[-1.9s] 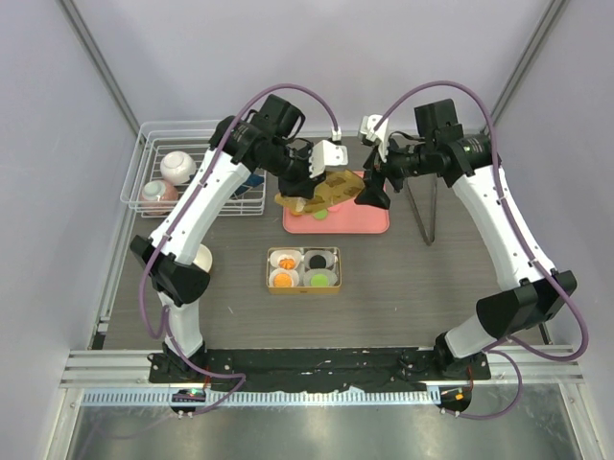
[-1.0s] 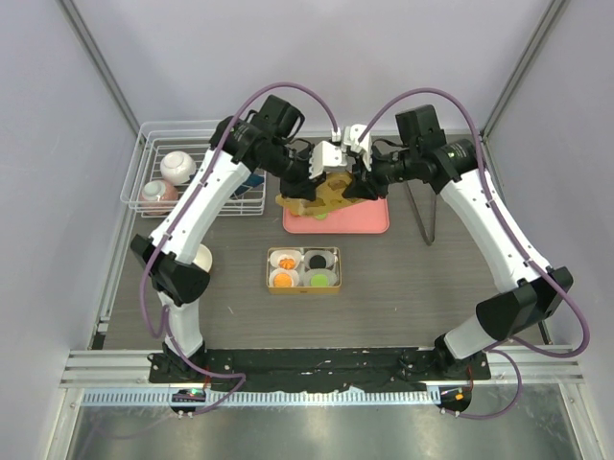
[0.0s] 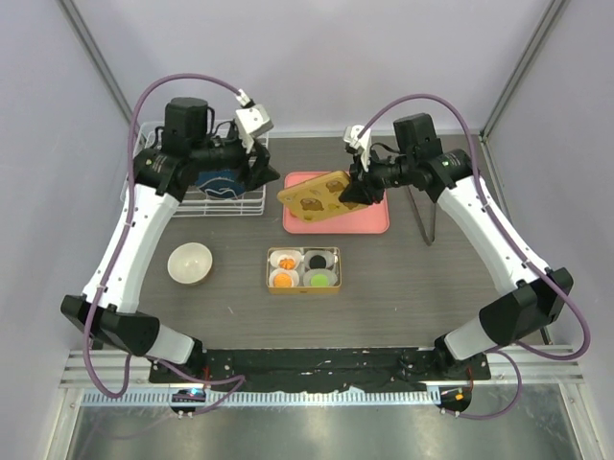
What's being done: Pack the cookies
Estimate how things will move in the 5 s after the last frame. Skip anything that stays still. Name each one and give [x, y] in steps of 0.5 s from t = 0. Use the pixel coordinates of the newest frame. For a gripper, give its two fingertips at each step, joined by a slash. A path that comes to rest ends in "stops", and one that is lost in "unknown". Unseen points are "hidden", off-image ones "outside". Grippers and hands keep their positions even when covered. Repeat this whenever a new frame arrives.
yellow bear-print tin lid: [321, 196] [319, 195] [332, 204] [329, 194] [327, 198] [329, 201] [321, 229] [312, 244] [299, 250] stops
robot's left gripper: [269, 153]/[281, 174] [263, 173]/[277, 187] [256, 180]/[272, 191] [263, 197]/[277, 204] [270, 199]/[281, 204] [272, 198]/[282, 203] [267, 200]/[279, 207] [266, 201]/[278, 209] [265, 211]/[277, 219] [265, 225]/[276, 231] [264, 235]/[276, 240]
robot's right gripper: [341, 197]/[343, 192] [336, 197]/[338, 194] [340, 202]/[342, 200] [343, 189]/[344, 189] [344, 193]/[345, 193] [344, 197]/[344, 197] [333, 224]/[334, 225] [324, 235]/[324, 236] [312, 241]/[313, 242] stops

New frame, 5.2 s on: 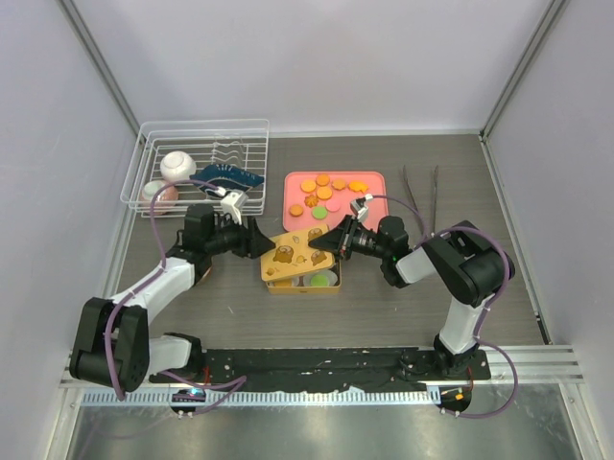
robot's left gripper: [262, 239]/[274, 243] [257, 244]/[270, 248] [257, 248]/[271, 252] [259, 250]/[272, 255] [261, 250]/[275, 255] [262, 251]/[276, 256] [265, 253]/[278, 258] [267, 253]/[279, 259] [263, 254]/[277, 260] [260, 252]/[274, 259] [258, 253]/[274, 260]
robot's right gripper: [309, 243]/[310, 245] [310, 243]/[310, 244] [311, 244]/[312, 246] [313, 244]/[314, 246] [312, 251]/[314, 253] [314, 255]/[316, 257] [318, 257]/[323, 260] [320, 258]/[326, 261] stops

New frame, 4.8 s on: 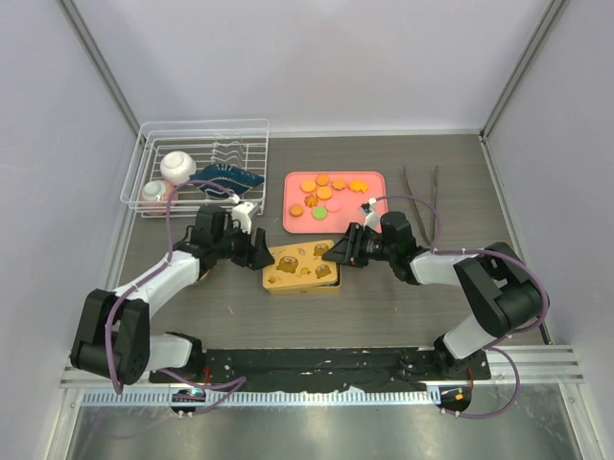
robot's right gripper: [323, 256]/[329, 259] [324, 256]/[330, 258] [325, 256]/[331, 258] [326, 257]/[333, 259] [329, 257]/[336, 258] [330, 256]/[337, 258] [332, 254]/[340, 255] [336, 256]/[344, 257] [336, 256]/[344, 256] [337, 252]/[347, 253] [338, 252]/[352, 251]

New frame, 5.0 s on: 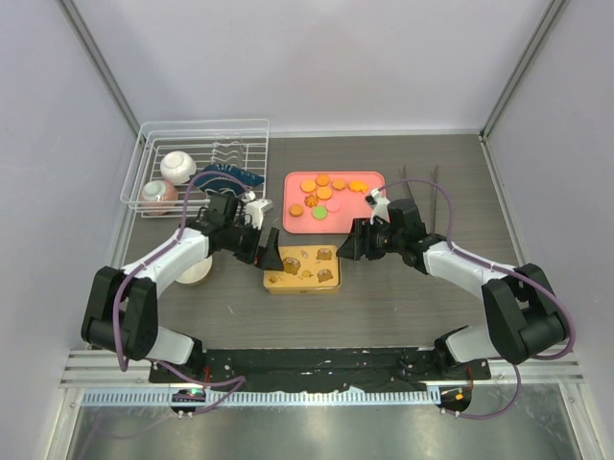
robot's left gripper: [262, 259]/[283, 268] [266, 261]/[286, 270] [266, 261]/[287, 270] [266, 258]/[287, 267] [267, 259]/[288, 268] [268, 259]/[288, 268] [267, 255]/[288, 265] [264, 253]/[287, 262] [266, 253]/[288, 263] [266, 248]/[288, 260] [258, 245]/[282, 258]
robot's right gripper: [338, 253]/[352, 251] [338, 257]/[353, 255] [335, 261]/[350, 258] [333, 267]/[348, 264] [329, 265]/[341, 263] [331, 264]/[339, 263] [331, 263]/[337, 262] [329, 258]/[334, 258] [328, 259]/[339, 258] [334, 258]/[347, 254] [338, 256]/[353, 250]

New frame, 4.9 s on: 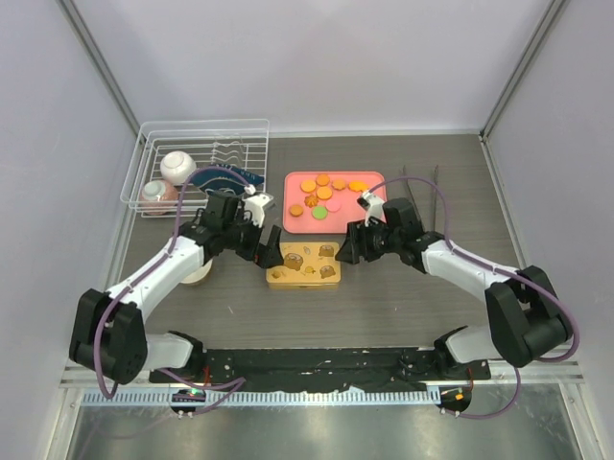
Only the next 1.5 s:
robot's left gripper: [260, 247]/[283, 261] [241, 216]/[270, 229] [199, 168]/[235, 171] [195, 160]/[232, 161]
robot's right gripper: [336, 257]/[351, 252] [352, 209]/[373, 201] [398, 161]/[425, 158] [410, 153]/[439, 151]

